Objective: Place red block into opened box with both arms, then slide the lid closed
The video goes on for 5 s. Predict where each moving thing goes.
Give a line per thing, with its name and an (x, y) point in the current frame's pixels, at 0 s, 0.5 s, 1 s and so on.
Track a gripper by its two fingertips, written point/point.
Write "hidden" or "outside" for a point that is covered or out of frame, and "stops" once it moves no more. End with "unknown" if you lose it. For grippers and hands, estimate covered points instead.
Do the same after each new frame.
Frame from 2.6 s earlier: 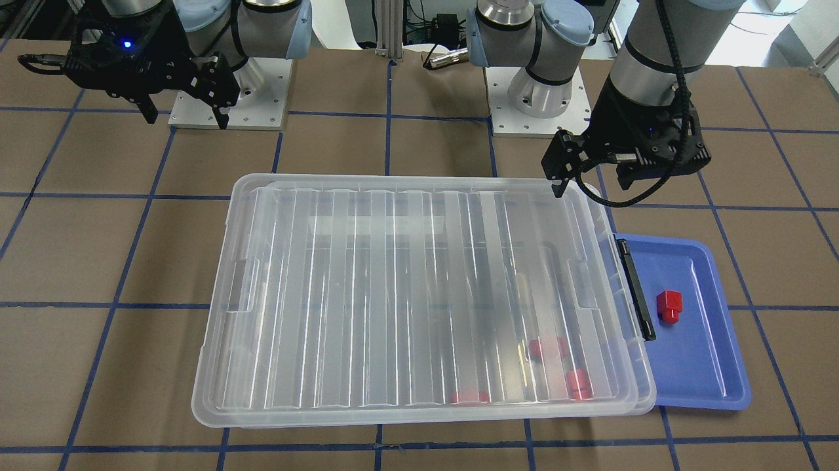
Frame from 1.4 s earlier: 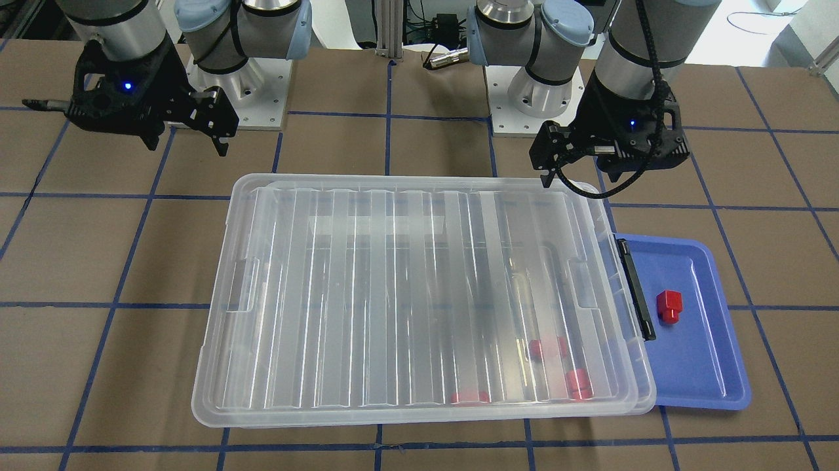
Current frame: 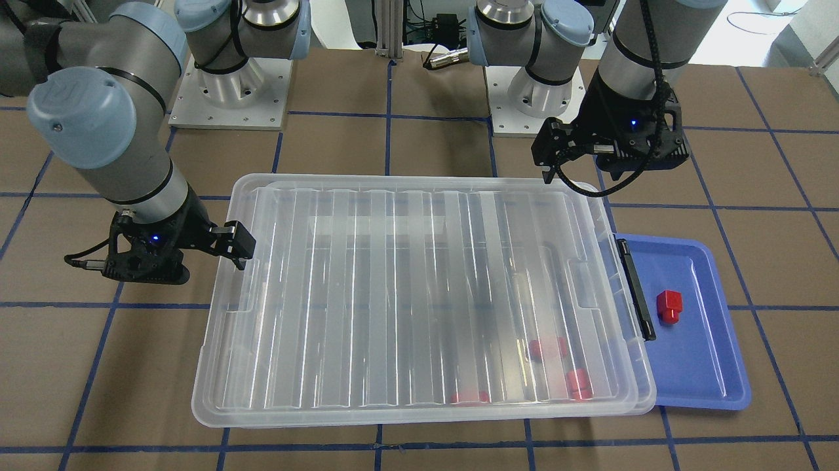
clear plastic lid: (418, 296) (418, 296) (411, 296) (402, 296) (388, 296) (366, 296) (341, 294) (316, 293) (296, 292) (292, 291) (288, 291)
robot's right gripper: (240, 263)/(182, 259) (239, 273)/(181, 269) (237, 275)/(179, 271) (230, 276)/(172, 271) (204, 277)/(146, 270) (185, 275)/(126, 267) (165, 275)/(103, 268) (130, 272)/(66, 266) (109, 269)/(45, 265) (103, 268)/(37, 264) (103, 265)/(37, 261)

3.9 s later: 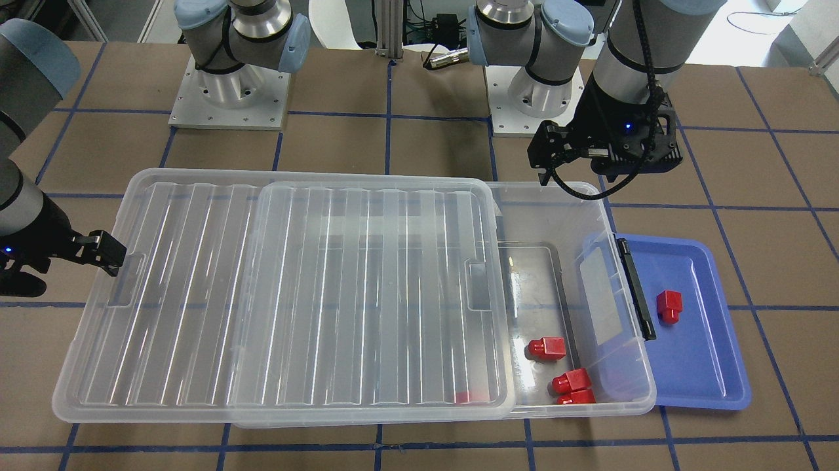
robot's left gripper: (604, 178)/(544, 181) (604, 178)/(544, 181) (605, 178)/(544, 181) (606, 178)/(545, 181) (608, 178)/(547, 181) (623, 181)/(562, 184) (698, 202)/(640, 201) (741, 258)/(688, 251) (718, 282)/(672, 272) (692, 298)/(650, 288) (677, 304)/(653, 299)
robot's right gripper: (113, 269)/(49, 265) (104, 268)/(39, 264) (103, 267)/(37, 263) (109, 242)/(42, 238) (115, 184)/(46, 181) (153, 174)/(86, 167) (174, 174)/(107, 167) (178, 169)/(111, 163) (175, 158)/(107, 151) (180, 149)/(112, 142) (203, 144)/(134, 140)

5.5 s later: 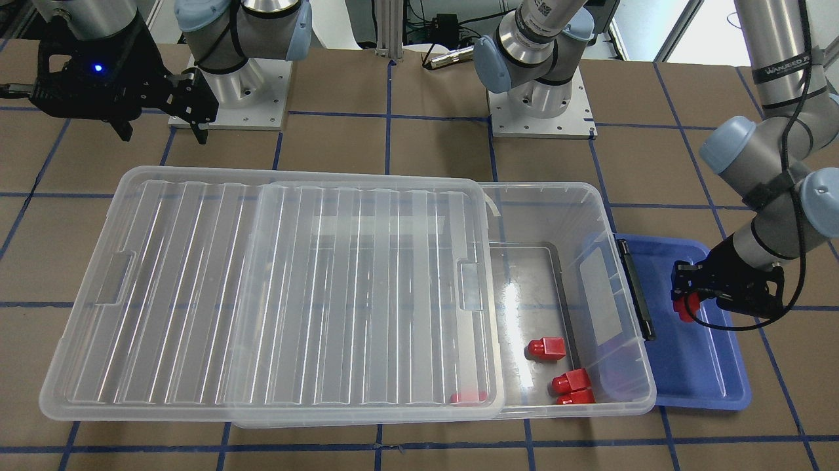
red block: (687, 305) (642, 296) (598, 287) (553, 278) (544, 279) (536, 282) (531, 281) (528, 277) stops
robot's left gripper: (686, 301)/(670, 297) (674, 275)/(654, 271) (589, 264)/(569, 263) (555, 269)/(537, 268) (543, 276)/(526, 275) (537, 278)/(521, 278) (538, 277)/(518, 276) (557, 274)/(511, 272) (580, 236)/(528, 235) (597, 182)/(535, 181) (608, 169)/(544, 169)
robot's right gripper: (203, 140)/(133, 137) (201, 138)/(131, 134) (201, 137)/(131, 133) (200, 137)/(130, 133) (200, 137)/(130, 133) (200, 137)/(130, 133) (200, 137)/(130, 133) (200, 137)/(130, 133) (200, 138)/(130, 134) (190, 144)/(120, 139) (109, 169)/(42, 154)

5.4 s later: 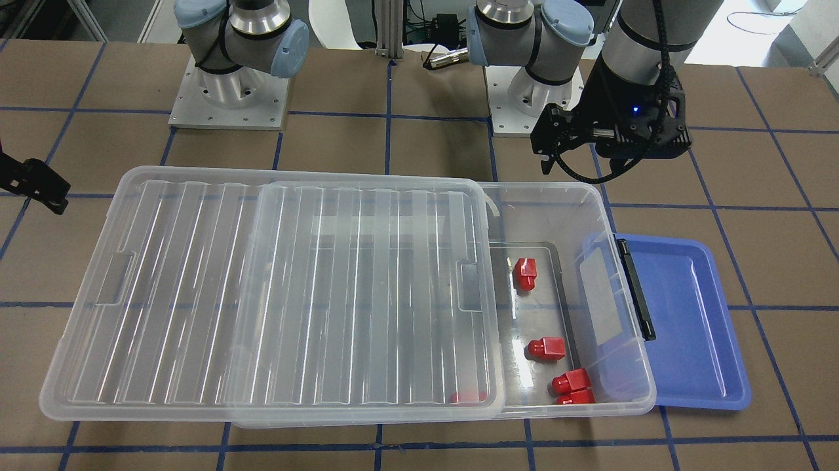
clear plastic lid: (286, 290) (286, 290) (286, 291) (296, 291) (306, 292) (317, 293) (336, 294) (356, 294) (375, 294) (401, 295) (417, 296)
robot's right gripper: (62, 206)/outside (57, 238)/outside (76, 242)/(17, 230) (86, 242)/(27, 232) (102, 245)/(42, 239) (124, 248)/(63, 245) (147, 251)/(86, 249) (166, 252)/(106, 250) (194, 253)/(134, 251) (217, 254)/(158, 251) (213, 256)/(153, 252)

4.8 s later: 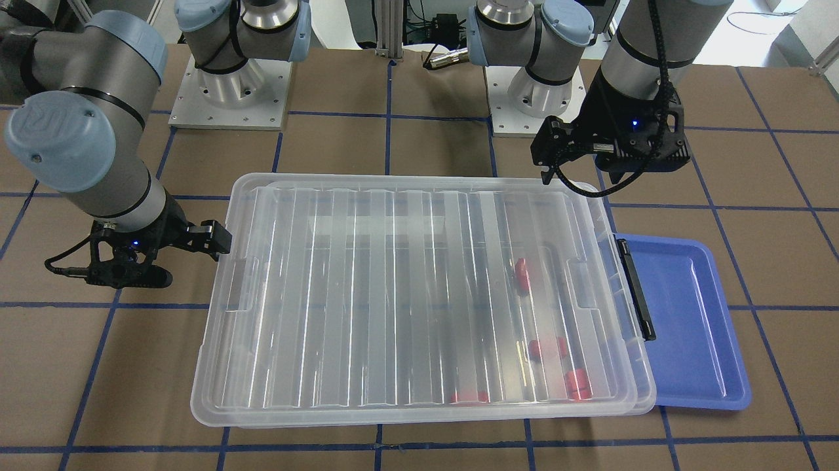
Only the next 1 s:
robot's right gripper: (217, 255)/(158, 252) (199, 232)/(133, 228) (205, 152)/(136, 150)

